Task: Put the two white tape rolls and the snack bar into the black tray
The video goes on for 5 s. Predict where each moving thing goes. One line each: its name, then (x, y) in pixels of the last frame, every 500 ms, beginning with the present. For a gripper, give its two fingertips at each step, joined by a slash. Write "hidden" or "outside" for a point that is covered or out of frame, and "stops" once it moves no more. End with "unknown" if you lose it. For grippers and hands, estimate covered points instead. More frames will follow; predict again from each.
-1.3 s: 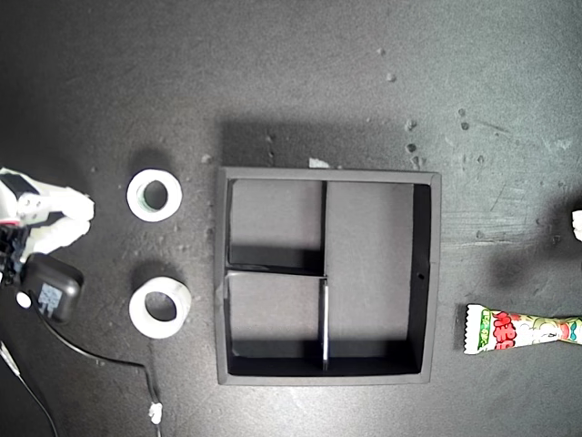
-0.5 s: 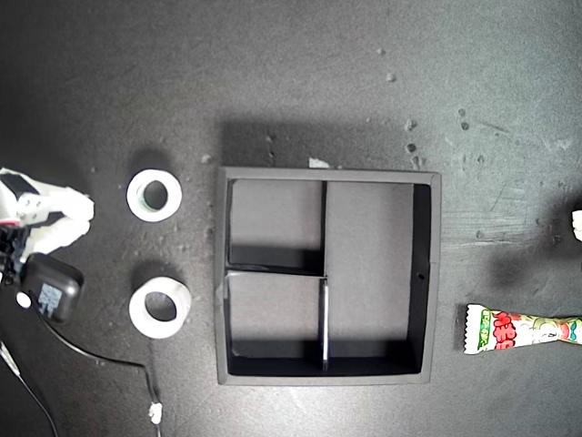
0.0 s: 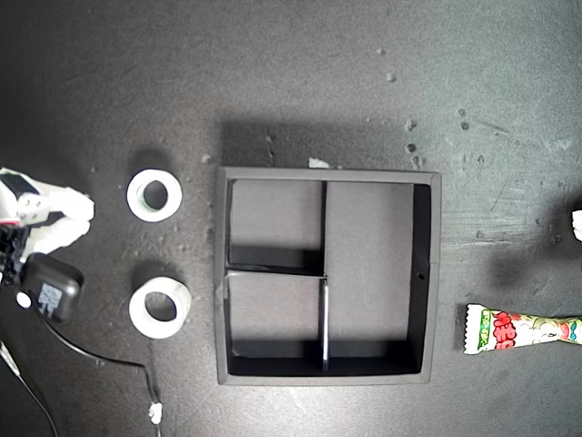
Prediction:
white tape roll: (154, 195) (154, 195) (154, 195) (154, 195) (154, 195) (154, 195) (155, 192) (149, 187) (146, 191) (176, 223) (205, 249)
robot's left gripper: (72, 221)/(72, 221) (72, 221)/(72, 221) (81, 222)/(81, 221) (126, 238)/(126, 238) (140, 232)/(143, 223) (144, 230)/(151, 216) (145, 227)/(155, 210) (133, 201)/(136, 192) (152, 216)/(153, 213) (177, 246)/(178, 243) (198, 264)/(200, 261)
robot's right gripper: outside outside (554, 235)/(554, 233) (531, 259)/(531, 258) (563, 301)/(563, 300) outside outside outside outside outside (556, 353)/(549, 308)

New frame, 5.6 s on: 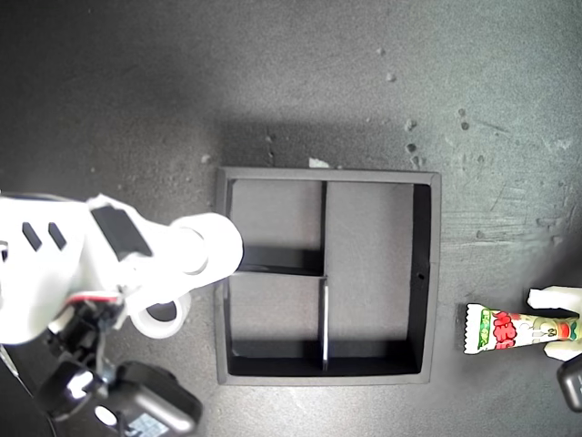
white tape roll: (206, 249) (206, 249) (224, 300) (241, 318) (259, 337) (269, 340) (273, 334) (274, 334) (276, 331) stops
colorful wrapped snack bar: (544, 330) (547, 337) (548, 326) (496, 294) (433, 279) (405, 275) (403, 270) (411, 270) (404, 266) (396, 263) (396, 263)
black divided tray: (327, 276) (327, 276) (327, 276) (327, 276) (327, 276) (327, 276) (327, 275) (330, 274) (336, 272) stops
robot's left gripper: (198, 263)/(200, 261) (198, 264)/(200, 261) (218, 315)/(220, 312) (241, 330)/(242, 327) (251, 357)/(253, 354) (260, 351)/(261, 349) (259, 345)/(263, 341) (255, 357)/(265, 345) (196, 275)/(201, 263) (149, 294)/(151, 282) (160, 339)/(163, 323)
robot's right gripper: (551, 349)/(541, 316) (554, 332)/(553, 329) (545, 322)/(544, 319) (510, 298)/(510, 297) (423, 293)/(421, 293) (389, 289)/(387, 288) (396, 282)/(394, 281) (400, 279)/(397, 278) (421, 289)/(386, 280) (440, 303)/(409, 291) (551, 360)/(547, 353)

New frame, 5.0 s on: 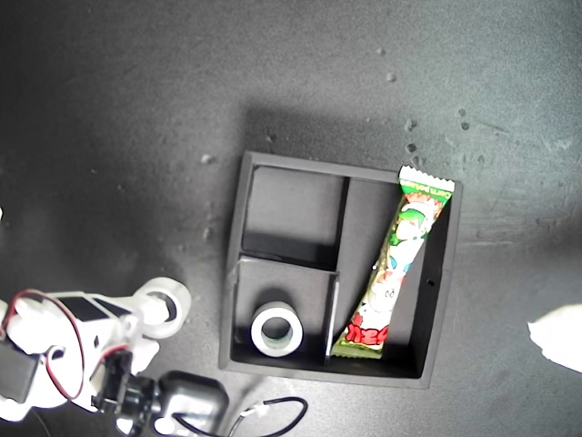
white tape roll: (276, 329) (276, 329) (276, 329) (276, 329) (276, 329) (271, 317) (268, 313) stops
white tape roll: (160, 308) (161, 308) (145, 294) (228, 276) (282, 217) (307, 189) (311, 185) stops
robot's left gripper: (160, 339)/(163, 323) (166, 342)/(170, 320) (152, 312)/(152, 309) (222, 287)/(223, 284) (279, 225)/(280, 222) (291, 209)/(292, 207) (281, 221)/(303, 189) (151, 174)/(152, 169) (103, 197)/(103, 197) (115, 211)/(115, 211) (72, 218)/(72, 217)
robot's right gripper: (551, 360)/(547, 353) (550, 368)/(550, 367) (568, 418)/(567, 418) outside outside (570, 319)/(570, 319) (570, 319)/(570, 319) (570, 296)/(570, 296) (556, 242)/(556, 242) (550, 234)/(550, 230) (573, 221)/(573, 219)

